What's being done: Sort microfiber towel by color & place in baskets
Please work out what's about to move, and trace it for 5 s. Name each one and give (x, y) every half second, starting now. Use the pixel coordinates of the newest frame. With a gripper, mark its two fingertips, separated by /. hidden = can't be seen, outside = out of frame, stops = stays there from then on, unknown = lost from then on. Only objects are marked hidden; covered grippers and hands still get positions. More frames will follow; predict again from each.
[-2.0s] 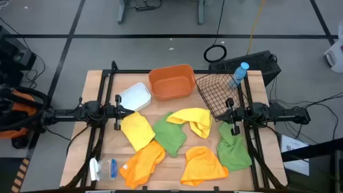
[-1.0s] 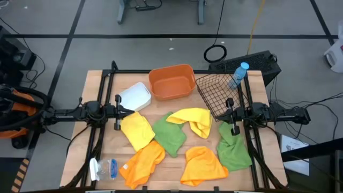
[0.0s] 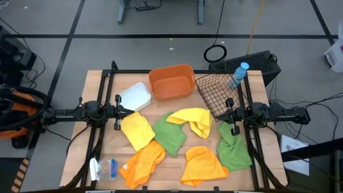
robot's left gripper: (135, 112)/(135, 113) (134, 112)/(134, 113) (134, 112)/(134, 112) (134, 112)/(134, 112) (133, 111)/(133, 112) (125, 105)/(124, 105) (124, 100)/(124, 100) (128, 94)/(128, 95) (138, 98)/(138, 98) (141, 99)/(141, 100) (142, 98)/(142, 99)
robot's right gripper: (215, 118)/(215, 118) (215, 118)/(215, 118) (215, 118)/(215, 118) (215, 118)/(215, 118) (215, 118)/(215, 118) (215, 118)/(215, 118) (215, 118)/(215, 118) (215, 118)/(215, 118) (216, 117)/(216, 117) (226, 110)/(226, 110) (237, 97)/(237, 97)

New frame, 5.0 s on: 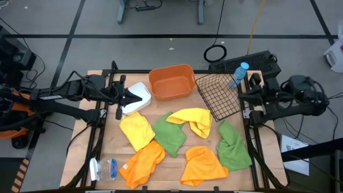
robot's left gripper: (142, 98)/(142, 99) (145, 104)/(145, 104) (152, 117)/(152, 118) (161, 137)/(160, 137) (159, 141)/(159, 142) (160, 138)/(160, 138) (162, 139)/(162, 142) (167, 133)/(167, 143) (166, 129)/(167, 139) (167, 133)/(168, 139) (168, 136)/(168, 137)
robot's right gripper: (237, 97)/(237, 97) (219, 103)/(219, 103) (206, 113)/(206, 113) (204, 133)/(204, 133) (197, 138)/(197, 138) (190, 144)/(190, 144) stops

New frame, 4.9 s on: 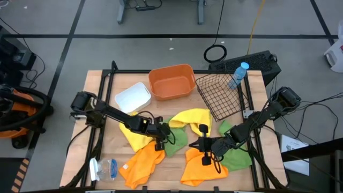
green microfiber towel: (173, 137) (171, 137) (171, 136) (172, 140) (173, 144) (173, 146) (172, 148) (182, 143) (194, 137) (210, 123) (222, 113)
robot's left gripper: (168, 136)/(168, 137) (167, 134)/(167, 134) (165, 132)/(165, 133) (166, 137)/(166, 138) (169, 142)/(168, 143) (169, 143)/(169, 144) (170, 143)/(170, 145) (169, 138)/(169, 146) (166, 134)/(166, 142) (172, 134)/(173, 142) (175, 126)/(176, 133)
robot's right gripper: (189, 146)/(189, 146) (189, 147)/(189, 147) (186, 149)/(186, 144) (181, 148)/(183, 131) (176, 155)/(175, 139) (174, 156)/(172, 142) (174, 153)/(174, 152) (182, 153)/(182, 152) (196, 141)/(196, 141) (210, 126)/(210, 126) (225, 113)/(225, 113)

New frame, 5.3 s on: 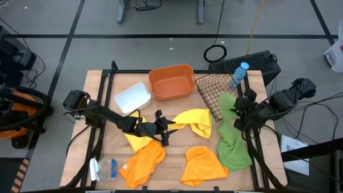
green microfiber towel: (228, 108) (230, 100) (230, 96) (220, 101) (217, 102) (219, 103) stops
robot's left gripper: (176, 122)/(178, 130) (179, 120)/(180, 127) (184, 123)/(185, 130) (184, 123)/(185, 130) (184, 126)/(185, 133) stops
robot's right gripper: (231, 109)/(231, 109) (232, 101)/(232, 101) (230, 99)/(230, 99) (221, 103)/(221, 103) (218, 105)/(218, 105) (218, 104)/(218, 103) (220, 104)/(222, 101) (223, 98)/(228, 93) (221, 100)/(222, 100) (217, 107)/(217, 106) (224, 104)/(224, 104)

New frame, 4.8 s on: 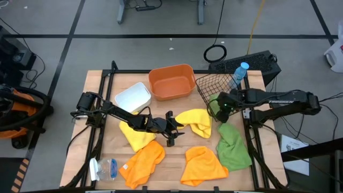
robot's right gripper: (220, 107)/(221, 106) (225, 103)/(225, 103) (223, 101)/(223, 101) (228, 100)/(229, 99) (219, 100)/(220, 98) (225, 100)/(225, 100) (225, 102)/(225, 102) (231, 99)/(231, 99) (230, 101)/(230, 101) (230, 101)/(230, 101) (229, 99)/(229, 99)

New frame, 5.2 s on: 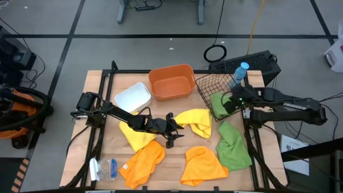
green microfiber towel: (233, 148) (233, 148) (233, 148) (233, 148) (233, 148) (233, 148) (232, 149) (229, 150) (218, 146) (208, 145) (204, 145)
robot's left gripper: (184, 129)/(184, 136) (183, 135)/(183, 142) (180, 139)/(180, 146) (174, 143)/(174, 150) (174, 146)/(175, 153) (176, 146)/(176, 153) (179, 146)/(180, 153) (184, 144)/(184, 152) (191, 145)/(190, 153) (193, 144)/(193, 153) (192, 135)/(194, 151)
robot's right gripper: (229, 98)/(229, 98) (214, 106)/(214, 106) (208, 127)/(208, 127) (207, 140)/(207, 140) (218, 148)/(218, 145) (226, 155)/(226, 147) (227, 154)/(228, 146) (226, 153)/(226, 153) (214, 145)/(214, 145) (209, 143)/(209, 143) (203, 140)/(203, 140)

